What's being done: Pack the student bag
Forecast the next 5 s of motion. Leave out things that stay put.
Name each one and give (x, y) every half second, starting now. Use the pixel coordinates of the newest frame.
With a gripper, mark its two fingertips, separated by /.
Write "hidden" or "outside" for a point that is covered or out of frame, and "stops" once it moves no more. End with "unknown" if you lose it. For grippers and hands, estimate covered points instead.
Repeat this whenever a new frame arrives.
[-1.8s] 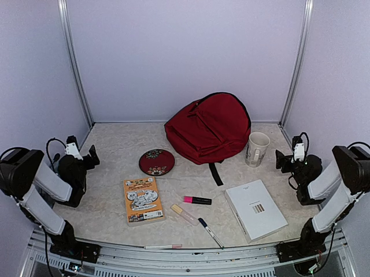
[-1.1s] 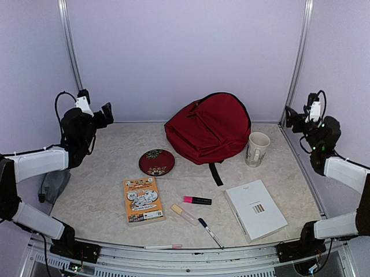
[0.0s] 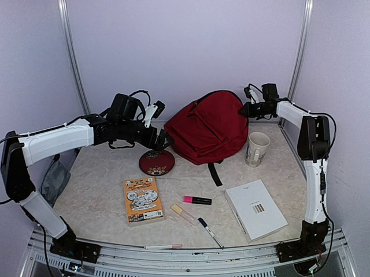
red backpack: (208, 128) (211, 113) (193, 142) (185, 164) (173, 166) (160, 163) (159, 161) (157, 159) (170, 152) (188, 140) (191, 137)
robot's left gripper: (156, 134)/(173, 142) (140, 118)/(156, 119) (128, 97)/(136, 108) (131, 107)/(137, 123) (144, 125)/(145, 127) (131, 113)/(131, 114) (130, 110)/(131, 110) (133, 112)/(133, 112) (133, 109)/(144, 124) (134, 112)/(145, 131) (141, 132)/(146, 153)
robot's right gripper: (239, 112)/(239, 112) (219, 80)/(219, 80) (199, 75)/(199, 75) (188, 112)/(188, 112) (187, 120)/(187, 120) (184, 117)/(187, 91) (151, 82)/(162, 62) (153, 106)/(153, 105) (170, 99)/(170, 99) (195, 78)/(195, 78) (202, 71)/(202, 71)

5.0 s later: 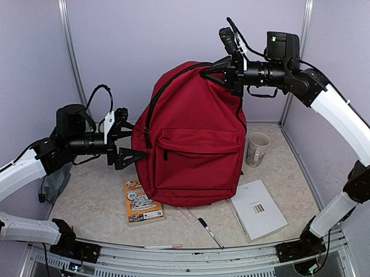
red backpack: (191, 136) (188, 143) (152, 143) (158, 153) (161, 156) (161, 157) (161, 157) (161, 157) (163, 158) (167, 158) (171, 155)
robot's left gripper: (141, 131)/(146, 154) (143, 140)/(143, 140) (129, 123)/(129, 123) (141, 129)/(141, 129) (142, 131)/(142, 132) (143, 134)/(144, 134) (144, 134)/(144, 135) (145, 135)/(145, 135) (146, 136)/(146, 136) (153, 144)/(153, 145) (143, 142)/(144, 143)
robot's right gripper: (202, 72)/(202, 72) (200, 73)/(202, 68) (195, 84)/(206, 77) (157, 107)/(160, 103) (148, 127)/(150, 123) (153, 120)/(155, 114) (150, 114)/(153, 108) (152, 124)/(154, 118) (152, 121)/(152, 121) (181, 98)/(181, 98) (209, 87)/(209, 87)

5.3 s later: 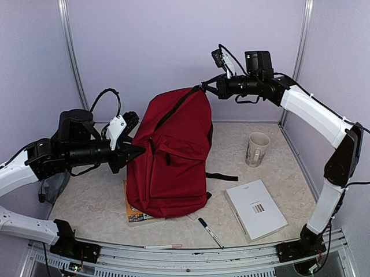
red backpack: (171, 155) (165, 162) (164, 164) (164, 166) (164, 158) (161, 150) (154, 147) (123, 121) (120, 137) (119, 149) (118, 150)
pale highlighter with orange cap: (183, 210) hidden hidden hidden (184, 201) hidden hidden (173, 194) stops
robot's left gripper: (141, 145)/(145, 150) (132, 116)/(141, 143) (142, 94)/(157, 104) (144, 105)/(158, 115) (137, 100)/(138, 101) (124, 88)/(125, 89) (123, 87)/(123, 87) (110, 49)/(111, 49) (108, 84)/(108, 85) (112, 104)/(112, 105) (105, 108)/(106, 108)
robot's right gripper: (203, 86)/(203, 86) (178, 89)/(178, 89) (173, 95)/(173, 95) (172, 98)/(172, 98) (202, 99)/(202, 99) (221, 132)/(221, 132) (217, 142)/(218, 142) (201, 138)/(208, 134) (192, 169)/(201, 161) (181, 189)/(189, 181) (167, 197)/(175, 190)

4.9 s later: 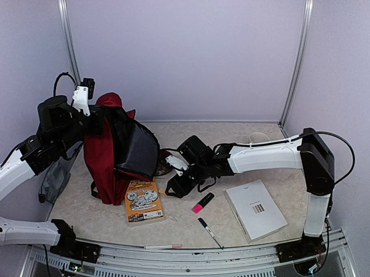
red backpack: (118, 150) (117, 151) (117, 151) (117, 151) (117, 152) (120, 154) (123, 157) (128, 161) (127, 163) stops
white book: (256, 210) (256, 210) (251, 210) (226, 212) (216, 212) (211, 207) (203, 197) (195, 187) (195, 186) (194, 180) (194, 172)
pink and black highlighter: (203, 203) (203, 203) (200, 203) (186, 204) (178, 206) (175, 207) stops
pale highlighter with orange cap: (173, 194) (173, 194) (173, 194) (170, 196) (168, 197) (166, 197) stops
white pen with dark blue cap: (210, 233) (210, 233) (209, 233) (204, 235) (194, 240) (188, 243) stops
robot's left gripper: (105, 107)/(106, 107) (104, 109)/(105, 110) (105, 110)/(106, 110) (106, 110)/(107, 110) (108, 111)/(109, 111) (111, 112)/(111, 113) (131, 124)/(132, 124) (155, 147)/(155, 147) (161, 167)/(161, 167) (169, 174)/(170, 174) (167, 175)/(168, 175)
robot's right gripper: (167, 194)/(175, 187) (211, 195)/(233, 186) (256, 199)/(277, 198) (235, 200)/(249, 204) (234, 190)/(248, 193) (237, 231)/(251, 235) (224, 205)/(232, 210) (217, 188)/(227, 192) (222, 193)/(235, 198) (214, 189)/(225, 195) (212, 166)/(222, 172)

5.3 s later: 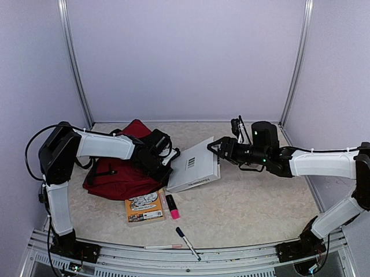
white book: (194, 166) (193, 170) (194, 172) (193, 173) (192, 171) (190, 170) (190, 171) (190, 170) (194, 170) (206, 171) (212, 169)
pink and black highlighter: (172, 207) (171, 207) (167, 209) (166, 210) stops
pale highlighter with orange cap: (163, 197) (163, 197) hidden hidden hidden hidden hidden hidden hidden (156, 200) (156, 200)
robot's left gripper: (167, 178)/(168, 179) (174, 157)/(188, 172) (179, 159)/(194, 183) (184, 175)/(194, 201) (185, 171)/(192, 196) (181, 177)/(187, 193) (182, 177)/(186, 186) (181, 177)/(185, 186) (182, 178)/(187, 190) (196, 164)/(208, 193) (149, 162)/(169, 177)
robot's right gripper: (207, 147)/(216, 152) (204, 148)/(213, 153) (207, 156)/(217, 162) (207, 156)/(216, 162) (206, 155)/(214, 162) (203, 153)/(212, 160) (212, 152)/(228, 160) (203, 160)/(216, 170) (204, 165)/(208, 169) (218, 168)/(221, 170) (226, 162)/(230, 163)

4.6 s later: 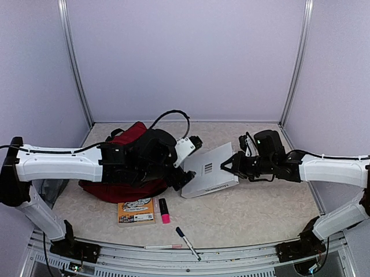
red backpack: (126, 166) (125, 166) (126, 165) (149, 154) (157, 150) (163, 143) (165, 140) (161, 138) (156, 138) (156, 134) (169, 130)
white book: (209, 171) (213, 169) (216, 164) (203, 155) (184, 152) (170, 149) (161, 153) (153, 153) (153, 152) (157, 153) (176, 148)
robot's left gripper: (177, 153)/(193, 175) (148, 163)/(166, 178) (154, 171)/(155, 172) (149, 116)/(151, 117) (163, 117)/(165, 118) (171, 107)/(173, 108) (168, 94)/(170, 95) (141, 93)/(142, 93) (136, 89)/(137, 89) stops
robot's right gripper: (222, 166)/(225, 168) (226, 163)/(230, 164) (230, 160)/(233, 162) (214, 151)/(217, 153) (197, 145)/(199, 147) (184, 143)/(187, 146) (173, 139)/(181, 145) (178, 132)/(195, 136) (201, 147)/(220, 147) (204, 162)/(204, 162) (224, 114)/(224, 114)

